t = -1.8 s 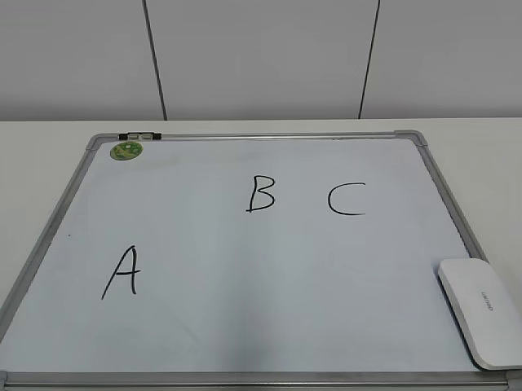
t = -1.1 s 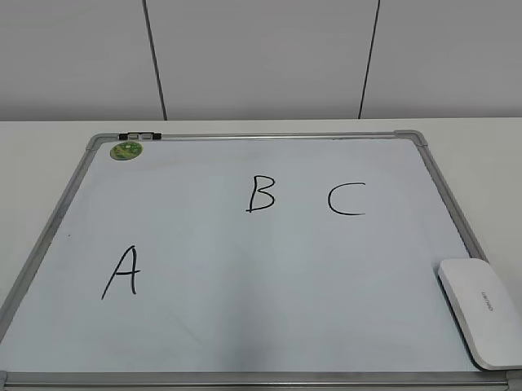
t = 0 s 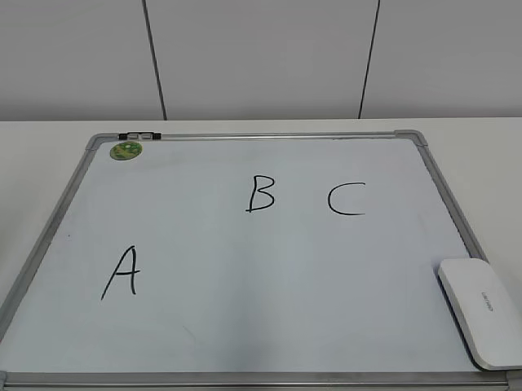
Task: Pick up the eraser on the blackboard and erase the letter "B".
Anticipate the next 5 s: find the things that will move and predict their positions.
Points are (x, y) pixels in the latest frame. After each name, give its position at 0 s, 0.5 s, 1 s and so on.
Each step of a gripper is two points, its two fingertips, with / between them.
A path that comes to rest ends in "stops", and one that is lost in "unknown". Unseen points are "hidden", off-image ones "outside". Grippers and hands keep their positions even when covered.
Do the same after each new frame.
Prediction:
left gripper: outside outside outside (13, 228)/(44, 227) (21, 229)/(47, 229) (23, 231)/(49, 230) (22, 234)/(47, 234) (18, 233)/(42, 232) (24, 237)/(46, 236) (28, 240)/(49, 239) (34, 240)/(47, 239)

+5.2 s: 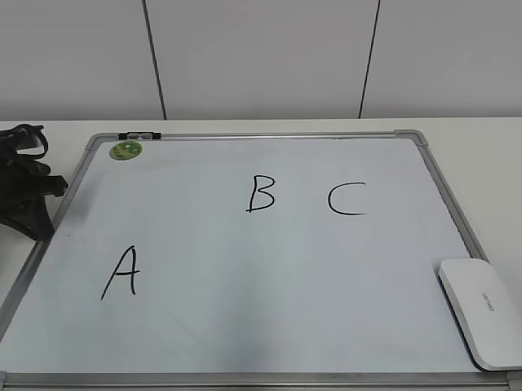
right gripper: outside outside outside outside outside (493, 311)/(520, 309) (473, 314)/(520, 311) (459, 316)/(520, 313) stops

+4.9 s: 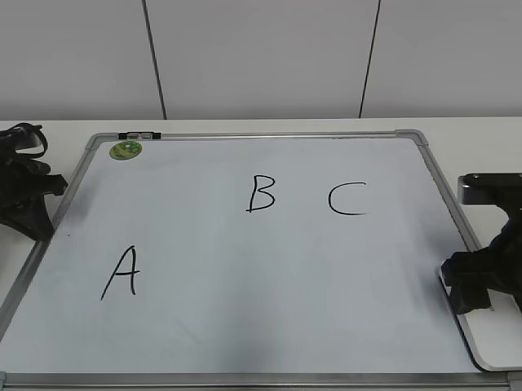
white board eraser: (483, 314) (483, 314) (483, 314) (483, 314) (483, 314) (488, 301) (477, 275) (436, 228) (380, 183) (313, 156) (295, 185)
right gripper: (456, 314)/(520, 310) (457, 314)/(520, 310) (458, 314)/(520, 310) (458, 319)/(520, 314) (458, 319)/(520, 314) (460, 307)/(520, 300) (452, 282)/(517, 272) (412, 234)/(472, 221) (357, 188)/(411, 173) (292, 160)/(339, 148) (276, 184)/(317, 171)

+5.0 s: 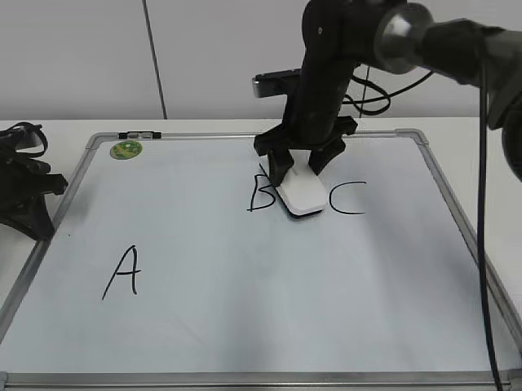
white board eraser: (294, 187) (291, 192) (276, 196) (262, 199) (252, 201) (276, 192) (244, 209) (259, 203) (294, 162) (326, 122) (390, 154)
right gripper: (275, 186)/(316, 173) (272, 194)/(312, 181) (258, 198)/(297, 182) (244, 202)/(282, 184) (234, 204)/(271, 183) (258, 194)/(296, 175) (225, 212)/(263, 190) (240, 206)/(278, 184) (275, 165)/(315, 146) (304, 124)/(349, 108) (367, 156)/(416, 145)

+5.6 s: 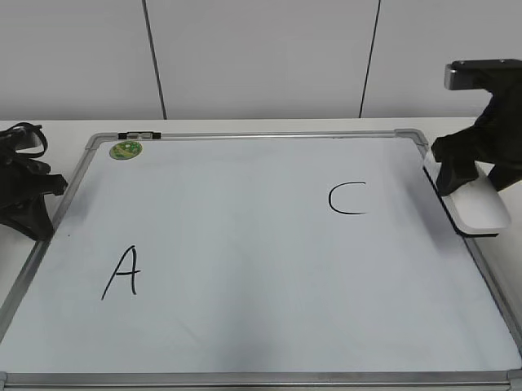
white board eraser: (467, 192) (448, 223) stops
left gripper: (38, 239)/(47, 239) (38, 239)/(47, 239) (38, 239)/(47, 239) (34, 237)/(50, 235) (17, 147)/(56, 143) (7, 94)/(49, 90) outside outside outside outside outside
right gripper: (442, 195)/(498, 190) (426, 220)/(477, 218) (422, 218)/(474, 218) (427, 160)/(480, 157) (444, 108)/(500, 104) (458, 66)/(518, 62) outside outside outside outside outside

